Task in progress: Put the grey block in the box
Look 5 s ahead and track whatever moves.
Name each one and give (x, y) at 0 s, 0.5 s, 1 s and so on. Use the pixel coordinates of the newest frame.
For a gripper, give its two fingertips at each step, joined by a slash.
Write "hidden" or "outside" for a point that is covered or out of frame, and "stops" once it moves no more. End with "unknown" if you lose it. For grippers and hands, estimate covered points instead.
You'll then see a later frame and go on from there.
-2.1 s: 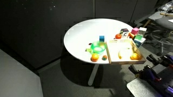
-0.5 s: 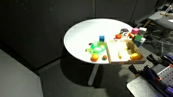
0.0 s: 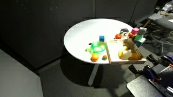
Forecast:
gripper: (161, 9)/(156, 13) (155, 11)/(150, 15) (154, 11)/(150, 15) (154, 16)/(150, 19) (155, 20)/(150, 24) (152, 24)/(147, 28) (150, 25)/(145, 29) (148, 27)/(144, 31) (145, 28)/(143, 32) (143, 31)/(141, 34) (144, 31)/(142, 33)

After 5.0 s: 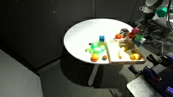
grey block: (142, 31) (139, 33) (136, 35) (130, 36) (125, 37) (122, 40) (121, 43) stops
gripper: (144, 31)/(142, 33) (142, 31)/(140, 34) (138, 34)/(136, 37) (133, 37)/(130, 39) (127, 37)/(124, 39) (124, 38)/(121, 41) (124, 38)/(120, 42) (127, 34)/(122, 39) (133, 32)/(127, 37) (143, 32)/(137, 37) (151, 30)/(145, 35)

